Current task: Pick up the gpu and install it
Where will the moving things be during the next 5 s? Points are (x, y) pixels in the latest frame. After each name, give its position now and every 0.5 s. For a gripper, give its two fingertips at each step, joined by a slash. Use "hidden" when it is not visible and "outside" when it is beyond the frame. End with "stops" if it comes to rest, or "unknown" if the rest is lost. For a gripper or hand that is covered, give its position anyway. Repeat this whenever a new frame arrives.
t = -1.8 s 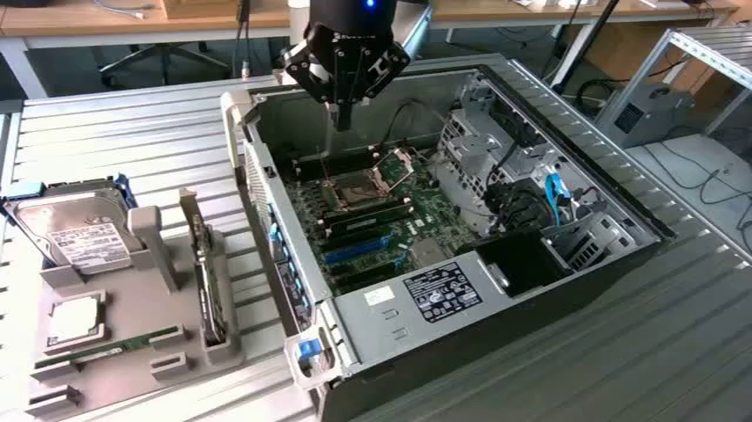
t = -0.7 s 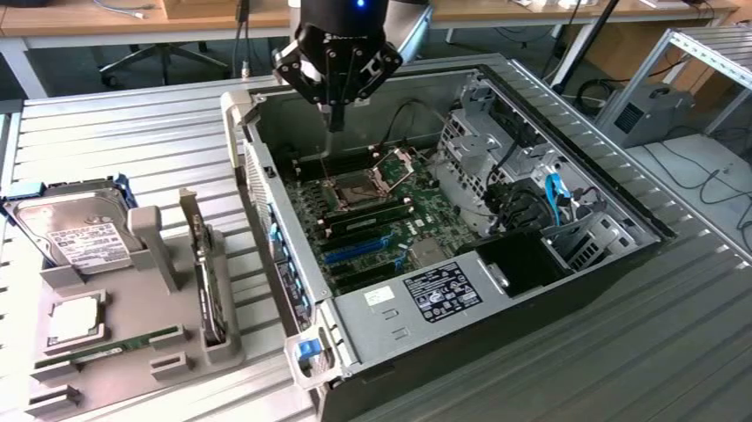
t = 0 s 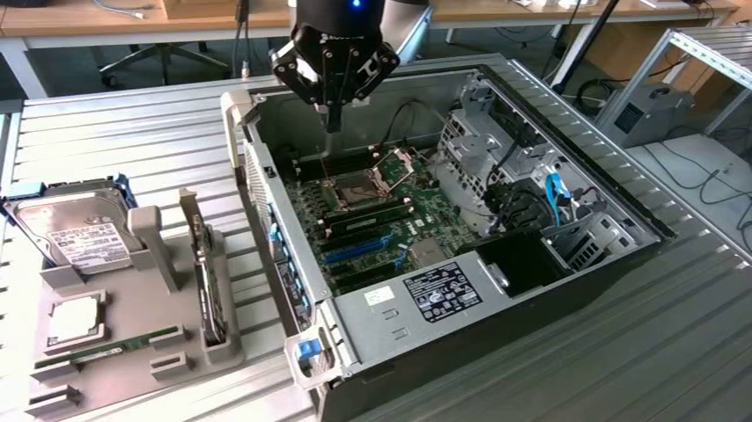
robot gripper: (330, 130)/(337, 130) (328, 130)/(335, 130) (326, 130)/(333, 130) (324, 131)/(331, 131) (322, 131)/(329, 131) (320, 131)/(327, 131) (318, 131)/(325, 131) (317, 132)/(324, 132) stops

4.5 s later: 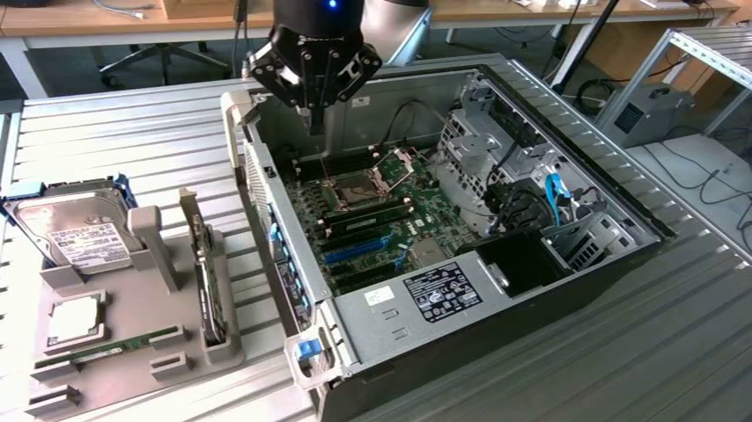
robot gripper: (314, 132)/(321, 132) (312, 133)/(319, 133) (309, 133)/(316, 133) (307, 134)/(314, 134) (306, 134)/(313, 134) (304, 134)/(311, 134) (302, 135)/(309, 135) (300, 135)/(307, 135) stops

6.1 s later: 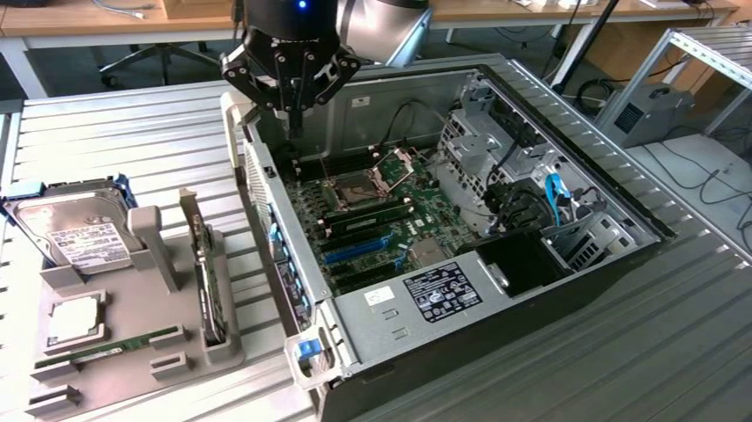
robot gripper: (291, 137)/(300, 136) (290, 138)/(297, 137) (288, 138)/(295, 137) (286, 138)/(294, 137) (284, 138)/(292, 137) (283, 138)/(291, 138) (282, 139)/(289, 138) stops

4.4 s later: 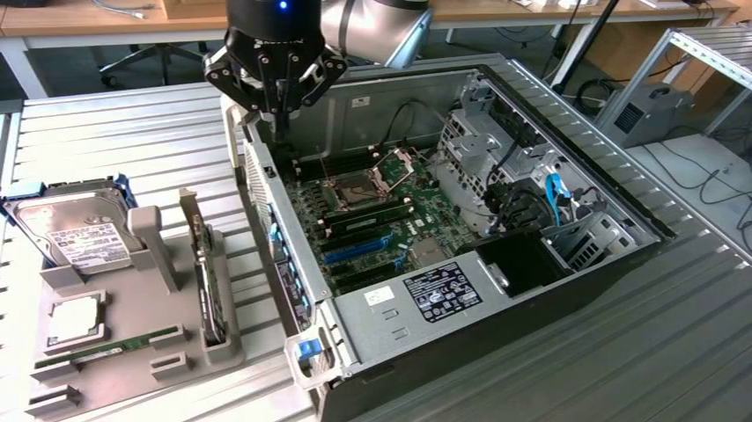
robot gripper: (278, 140)/(286, 138) (277, 140)/(284, 140) (276, 140)/(284, 140) (274, 141)/(282, 140) (273, 141)/(280, 140) (270, 141)/(277, 140) (267, 142)/(274, 141) (264, 142)/(271, 141) (261, 143)/(269, 142) stops

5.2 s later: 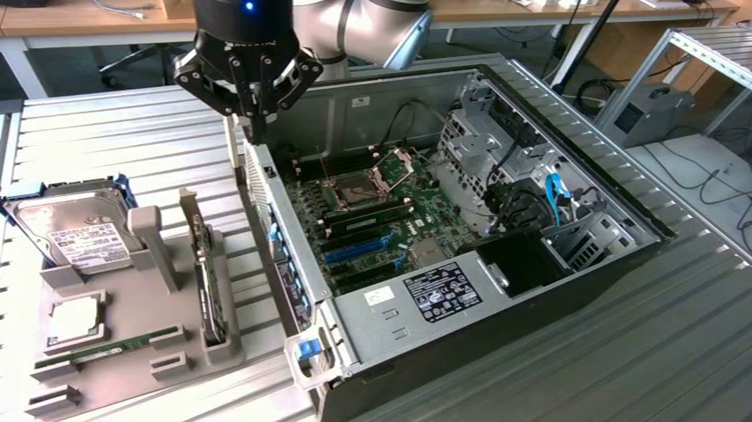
robot gripper: (255, 144)/(263, 143) (253, 144)/(261, 143) (252, 144)/(259, 143) (250, 144)/(259, 143) (249, 145)/(258, 144) (248, 145)/(257, 144) (246, 146)/(255, 144) (244, 146)/(252, 145) (241, 146)/(249, 145) stops

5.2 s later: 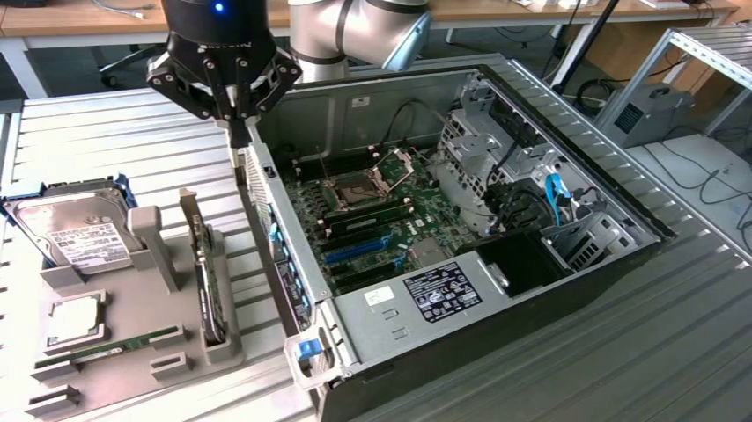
robot gripper: (235, 147)/(243, 145) (233, 147)/(241, 146) (231, 148)/(239, 147) (229, 148)/(238, 147) (227, 149)/(236, 148) (224, 149)/(233, 148) (220, 150)/(229, 149) (216, 150)/(225, 149) (211, 151)/(219, 150) (205, 152)/(214, 151) (200, 153)/(209, 152)

